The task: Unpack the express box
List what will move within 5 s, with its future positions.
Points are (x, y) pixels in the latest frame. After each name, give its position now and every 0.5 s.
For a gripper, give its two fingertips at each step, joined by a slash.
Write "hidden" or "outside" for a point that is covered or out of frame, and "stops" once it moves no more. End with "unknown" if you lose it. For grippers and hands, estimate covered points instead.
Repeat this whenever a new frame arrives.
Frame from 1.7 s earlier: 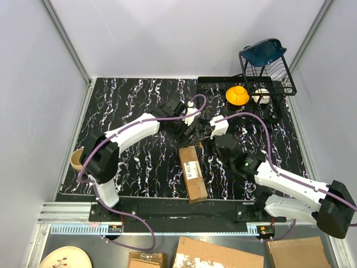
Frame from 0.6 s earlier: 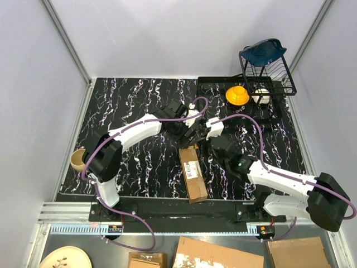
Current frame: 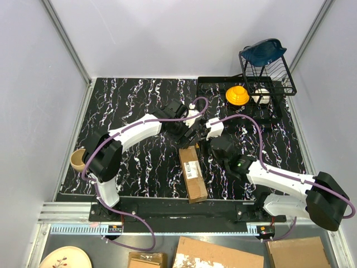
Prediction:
left gripper: (184, 147)/(191, 145) (184, 147)/(191, 145) (184, 147)/(191, 145) (184, 147)/(191, 145) (184, 147)/(191, 145) (184, 148)/(191, 145) (184, 148)/(191, 145) (184, 148)/(191, 145) (184, 147)/(191, 144) (182, 150)/(189, 146) (178, 159)/(185, 154)
right gripper: (202, 149)/(202, 143) (202, 149)/(202, 143) (202, 148)/(203, 143) (202, 148)/(203, 143) (201, 149)/(202, 143) (200, 149)/(201, 144) (199, 150)/(200, 144) (198, 151)/(198, 145) (194, 154)/(195, 149) (192, 156)/(193, 151) (191, 157)/(192, 152)

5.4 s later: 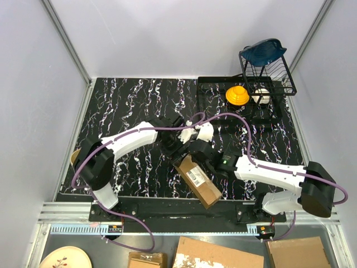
brown cardboard box with white label: (197, 180) (190, 180) (183, 180) (186, 180) (189, 181) (187, 174) (183, 164) (180, 160) stops
left gripper: (175, 165)/(183, 159) (178, 158)/(185, 153) (181, 151)/(187, 147) (179, 152)/(185, 149) (179, 154)/(186, 151) (185, 149)/(191, 146) (189, 142)/(194, 140) (186, 139)/(190, 136) (181, 138)/(186, 135) (175, 140)/(180, 137) (169, 146)/(174, 142)
right gripper: (191, 157)/(192, 152) (194, 158)/(195, 153) (197, 159)/(198, 154) (189, 157)/(191, 152) (183, 158)/(185, 152) (192, 149)/(194, 144) (201, 141)/(202, 136) (203, 142)/(204, 137) (204, 144)/(205, 139) (203, 145)/(203, 140) (199, 145)/(199, 139)

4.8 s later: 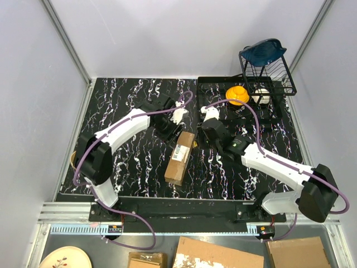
yellow utility knife: (199, 142) (196, 145) (192, 139) (193, 135) (193, 132) (190, 133) (188, 134) (187, 134) (187, 135) (187, 136) (188, 138)
left gripper: (170, 143)/(176, 139) (165, 153)/(171, 148) (164, 154)/(170, 148) (167, 146)/(173, 143) (170, 138)/(175, 137) stops
right gripper: (200, 145)/(200, 139) (196, 145)/(197, 140) (192, 140)/(193, 135) (192, 137)/(193, 132) (193, 135)/(195, 130) (191, 136)/(192, 131) (189, 137)/(190, 132) (188, 138)/(189, 132) (187, 139)/(189, 133) stops

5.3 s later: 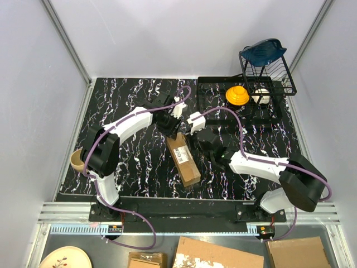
brown cardboard box with white label: (184, 160) (184, 162) (184, 165) (181, 167) (180, 169) (179, 168) (178, 156) (182, 152) (187, 156) (189, 160) (190, 165)
yellow utility knife: (189, 139) (190, 142) (192, 144) (194, 147) (194, 148) (192, 153) hidden hidden (215, 158) hidden hidden
left gripper: (171, 140)/(176, 138) (173, 141)/(178, 140) (174, 142)/(179, 141) (176, 142)/(180, 142) (177, 142)/(181, 142) (176, 142)/(181, 141) (169, 142)/(173, 141) (164, 131)/(169, 130) (165, 124)/(170, 122) (163, 130)/(168, 128) (161, 135)/(166, 134)
right gripper: (189, 142)/(190, 137) (190, 145)/(192, 140) (192, 147)/(194, 142) (194, 149)/(195, 144) (194, 151)/(196, 146) (191, 156)/(193, 151) (190, 160)/(192, 155) (201, 161)/(202, 156) (212, 161)/(214, 156) (207, 166)/(208, 161) (202, 171)/(203, 166)

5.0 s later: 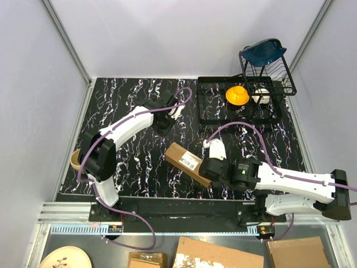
brown cardboard box with white label: (190, 165) (183, 160) (179, 158) (178, 158) (178, 158) (176, 159) stops
yellow utility knife: hidden hidden (197, 153) (197, 144) (194, 141) (191, 147) (192, 146) (190, 141) (187, 136) (185, 135) (184, 135)
left gripper: (161, 136)/(166, 135) (162, 136)/(167, 135) (166, 136)/(171, 136) (166, 140)/(171, 142) (165, 143)/(171, 146) (165, 141)/(171, 144) (164, 141)/(171, 144) (164, 148)/(170, 150) (164, 151)/(170, 154) stops
right gripper: (201, 171)/(203, 166) (198, 165)/(199, 160) (197, 156)/(198, 151) (196, 147)/(198, 142) (194, 144)/(195, 139) (192, 150)/(192, 144) (192, 149)/(193, 143) (190, 144)/(191, 138) (187, 140)/(189, 134) (185, 138)/(187, 133) (184, 138)/(186, 133)

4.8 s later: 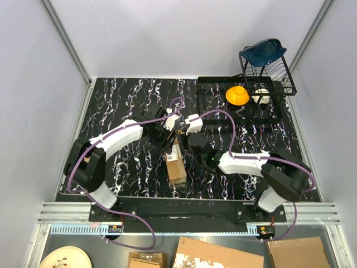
brown cardboard box with white label: (175, 159) (175, 159) (175, 159) (175, 159) (174, 159) (174, 159) (174, 158) (174, 157) (174, 155) (173, 153) (170, 151)
yellow utility knife: (184, 135) (184, 135) (184, 135) (184, 135) (184, 135) (185, 135) (186, 137) hidden hidden (199, 153) (199, 157)
left gripper: (164, 151)/(171, 154) (164, 151)/(171, 154) (164, 151)/(171, 154) (164, 151)/(171, 154) (164, 151)/(171, 153) (164, 150)/(171, 153) (166, 149)/(172, 152) (165, 147)/(172, 150) (165, 144)/(171, 148) (164, 141)/(171, 145) (163, 132)/(170, 135)
right gripper: (184, 138)/(186, 133) (184, 138)/(186, 133) (184, 138)/(186, 133) (184, 138)/(186, 133) (184, 138)/(186, 133) (185, 138)/(187, 133) (185, 139)/(187, 134) (184, 145)/(187, 140) (191, 150)/(193, 145) (198, 155)/(200, 150) (200, 160)/(201, 154)

